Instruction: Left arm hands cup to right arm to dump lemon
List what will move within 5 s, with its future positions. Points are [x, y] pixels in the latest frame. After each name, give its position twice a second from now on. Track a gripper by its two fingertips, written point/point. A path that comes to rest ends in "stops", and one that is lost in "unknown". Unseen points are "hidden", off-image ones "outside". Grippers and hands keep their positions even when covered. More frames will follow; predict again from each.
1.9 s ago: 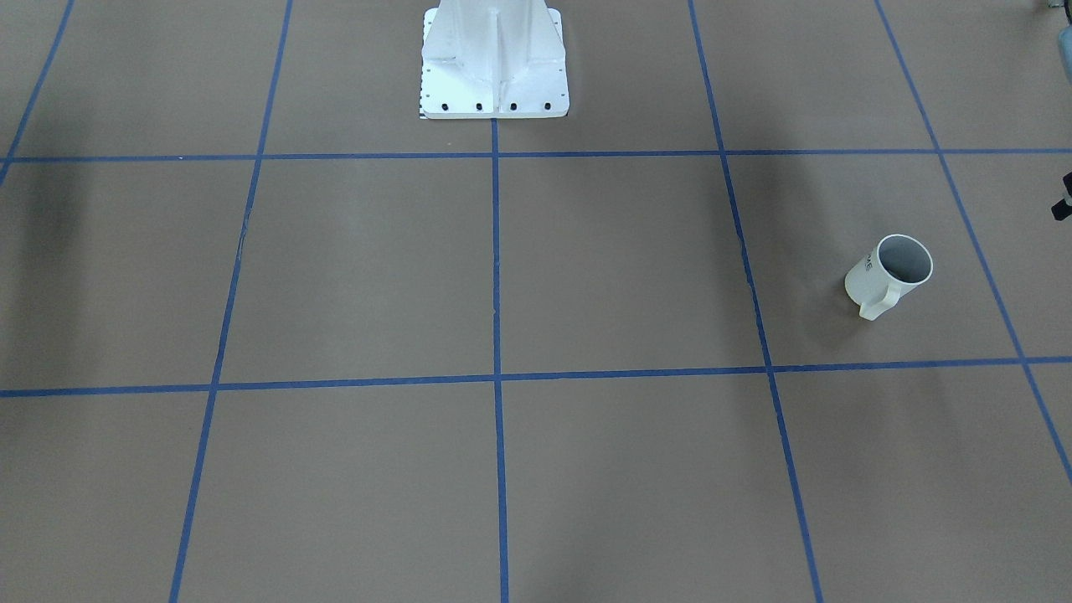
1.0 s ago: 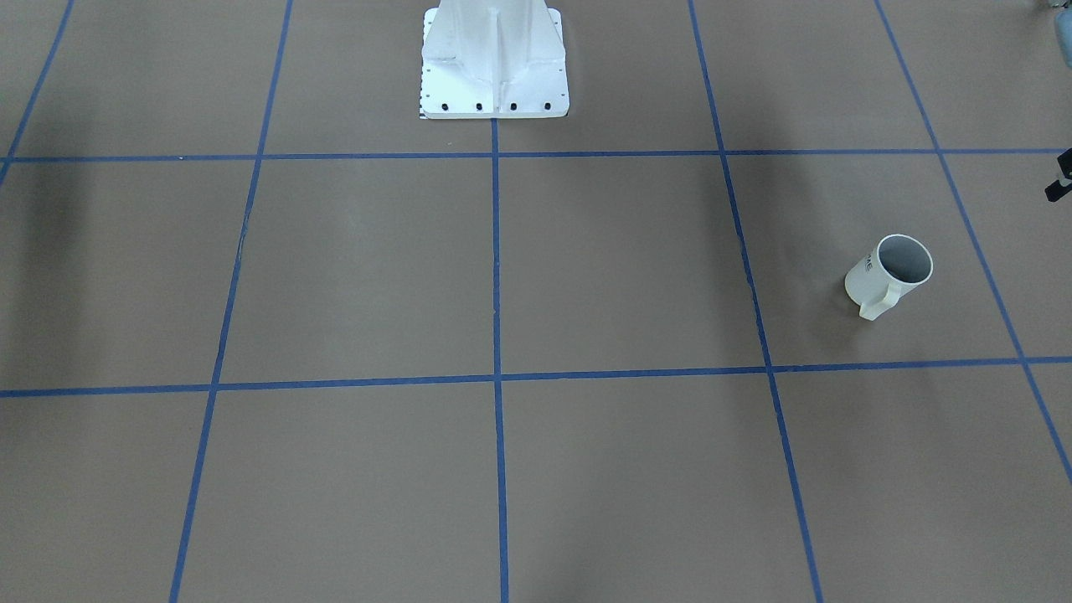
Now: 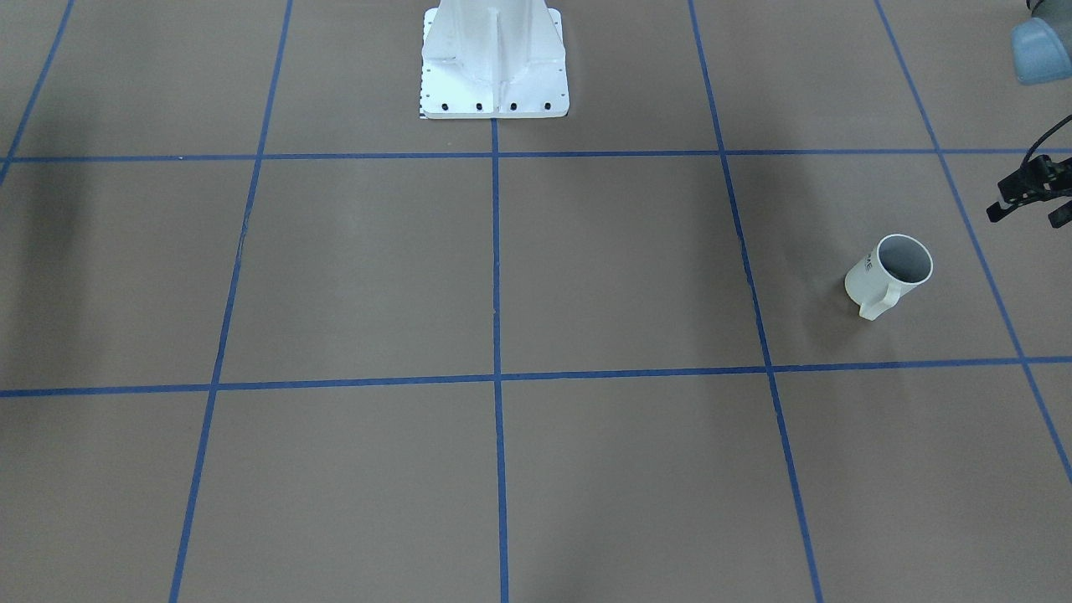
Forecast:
white mug: [888, 275] [888, 275] [888, 275] [888, 275] [879, 276] [839, 271] [787, 263] [680, 278] [573, 293] [532, 296] [514, 296]
yellow-green lemon: hidden hidden hidden hidden hidden hidden hidden hidden [539, 298] [527, 299] [510, 299]
robot's left gripper: [1051, 222]/[993, 217] [985, 240]/[928, 240] [971, 252]/[914, 253] [950, 258]/[896, 259] [920, 266]/[895, 266] [880, 265]/[878, 265] [814, 254]/[811, 255] [687, 248]/[685, 249] [583, 275]/[580, 276] [533, 278]/[531, 280] [521, 276]/[519, 278]
robot's right gripper: outside outside outside outside outside outside outside [66, 260]/outside [168, 262]/[99, 308] [303, 253]/[235, 294] [429, 202]/[364, 235]

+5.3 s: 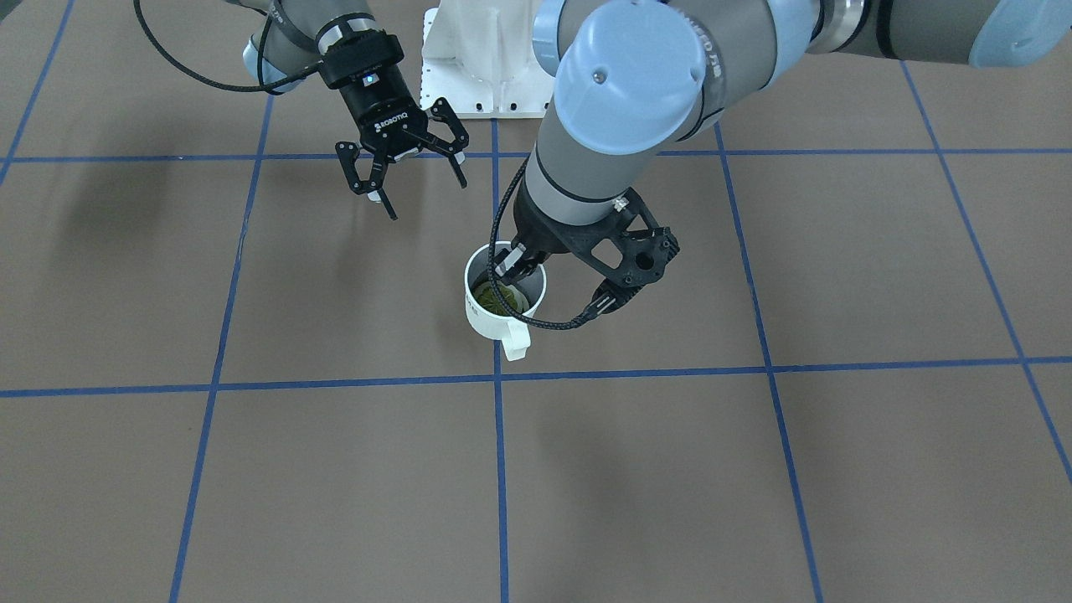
white mug: [504, 296] [481, 280] [459, 264] [445, 252] [435, 242] [431, 236] [430, 231] [428, 227] [427, 226] [407, 225] [377, 225]
yellow-green lemon: [501, 300] [480, 284] [458, 267] [446, 256] [436, 246] [433, 239] [431, 234] [430, 231] [429, 230] [408, 230] [378, 230]
robot's left gripper: [515, 275]/[512, 277] [489, 260]/[487, 262] [466, 240]/[463, 243] [458, 231]/[455, 233] [447, 221]/[445, 223] [441, 215]/[439, 217] [440, 207]/[438, 209] [438, 204]/[435, 205] [452, 188]/[418, 215] [475, 164]/[411, 209] [541, 170]/[479, 215]
robot's right gripper: [450, 188]/[384, 220] [464, 208]/[397, 235] [466, 217]/[397, 243] [460, 229]/[389, 254] [458, 235]/[388, 259] [458, 236]/[387, 260] [457, 238]/[386, 261] [456, 240]/[388, 263] [455, 241]/[392, 263] [455, 238]/[391, 261] [404, 245]/[338, 265]

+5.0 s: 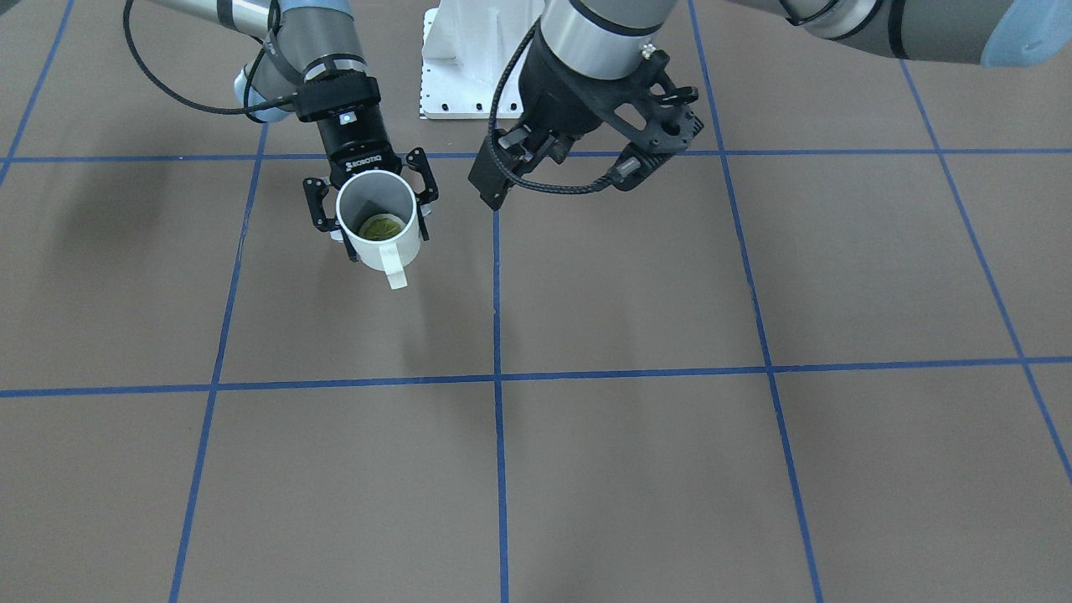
white mug: [380, 224] [271, 244] [171, 237] [71, 227] [2, 219] hidden hidden hidden hidden hidden hidden
yellow-green lemon: [382, 230] [277, 250] hidden hidden hidden hidden hidden hidden hidden hidden hidden
robot's left gripper: [539, 169]/[477, 214] [579, 182]/[521, 226] [584, 187]/[527, 231] [587, 190]/[530, 234] [586, 189]/[529, 234] [579, 188]/[522, 231] stops
robot's right gripper: [407, 244]/[341, 265] [308, 269]/[237, 287] [181, 273]/[110, 294] [68, 241]/[12, 265] outside outside outside outside outside outside outside

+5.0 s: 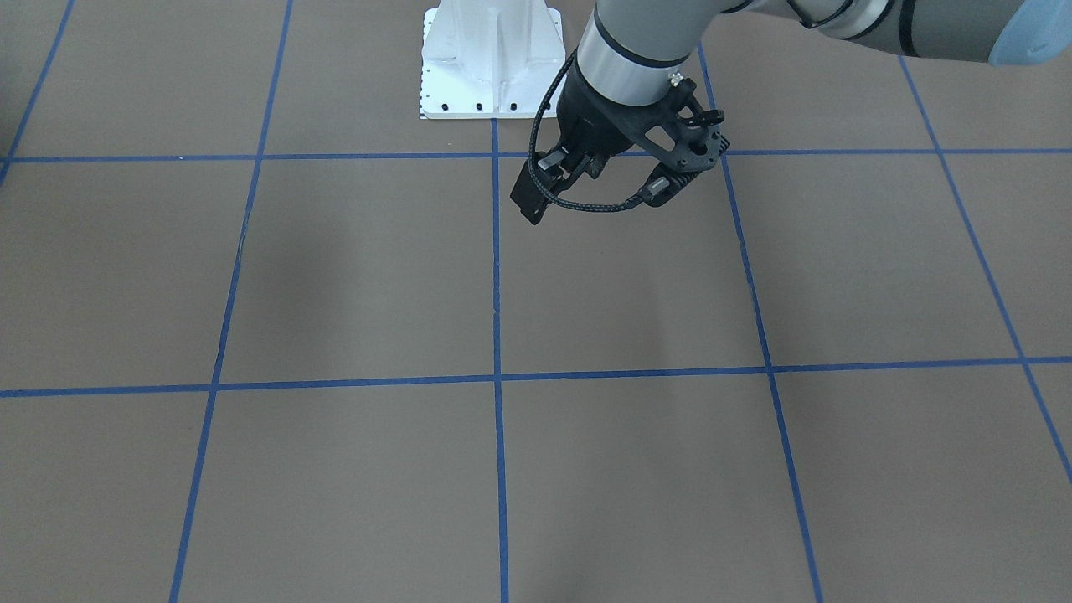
robot's left gripper: [575, 183]/[517, 227] [568, 175]/[510, 219] [562, 171]/[501, 216] [560, 171]/[497, 214] [558, 157]/[493, 200] [561, 157]/[495, 200] [566, 155]/[500, 199] [571, 156]/[504, 201] stops

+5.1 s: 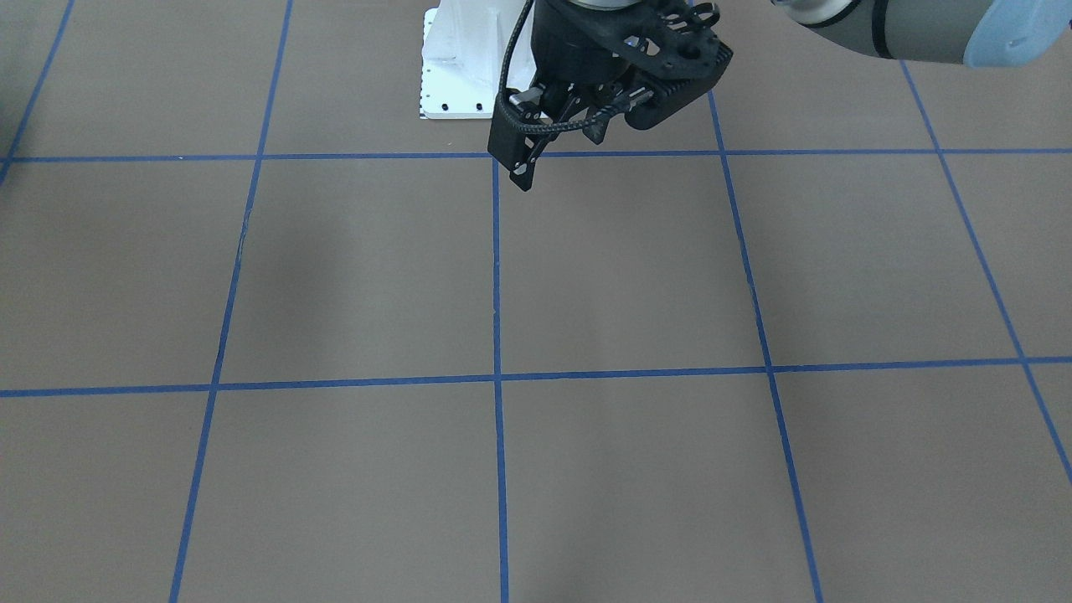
white mug: hidden hidden hidden [60, 296] [133, 301] [257, 308] [352, 308] [379, 293] [406, 277] [429, 264] [431, 262]
robot's left gripper: [576, 151]/[506, 196] [575, 154]/[506, 199] [580, 163]/[513, 208] [582, 168]/[515, 212] [575, 185]/[505, 226] [560, 213]/[491, 253] [550, 217]/[480, 257] [511, 234]/[438, 270] [493, 234]/[424, 264] [475, 227]/[412, 252] [466, 225]/[409, 247]
robot's right gripper: outside outside outside [9, 299]/[10, 318] [212, 336]/[171, 352] [345, 334]/[292, 348] [390, 330]/[328, 342] [426, 317]/[363, 329] [437, 297]/[374, 307] [456, 281]/[393, 292] [458, 279]/[395, 290]

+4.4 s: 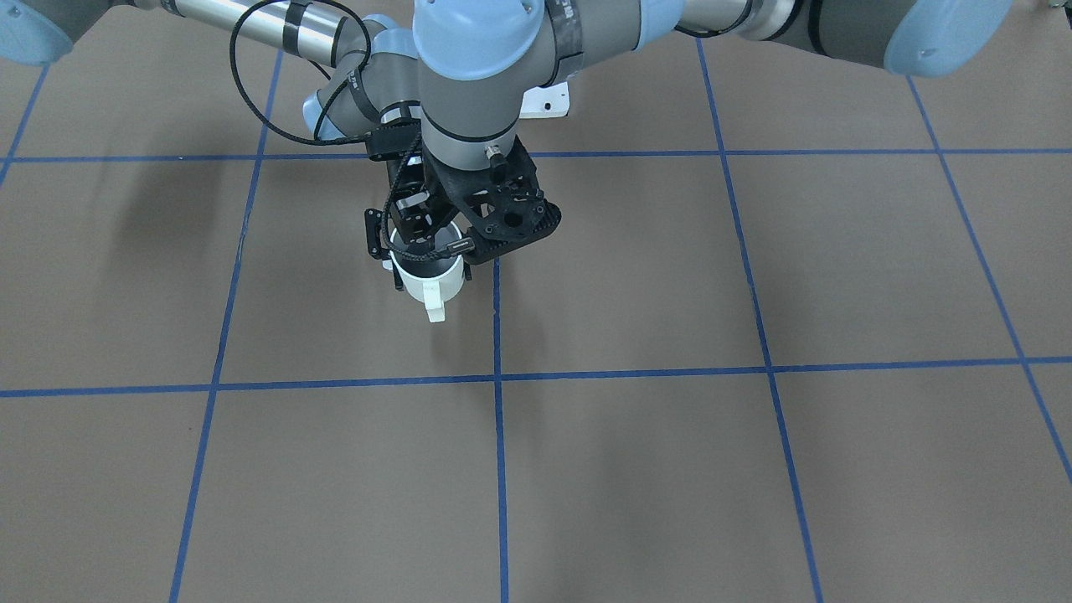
white mug: [429, 265] [431, 263] [432, 261] [431, 260] [431, 260] [430, 260] [429, 260] [426, 258] [427, 261] [437, 267] [486, 288]
robot's left gripper: [477, 228]/[414, 253] [467, 225]/[409, 248] [460, 227]/[414, 245] [460, 228]/[417, 245] [455, 230]/[423, 243] [451, 232]/[427, 241] [446, 234]/[434, 239] [441, 234]/[437, 235] [442, 234]/[439, 236] [446, 241]/[443, 243] [459, 260]/[456, 261]
robot's right gripper: [454, 283]/[391, 294] [458, 279]/[394, 290] [459, 278]/[396, 289] [459, 276]/[395, 288] [458, 277]/[394, 288] [455, 278]/[392, 289] [456, 277]/[393, 288] [458, 274]/[388, 286] [454, 273]/[383, 285] [459, 263]/[390, 275] [456, 256]/[387, 269]

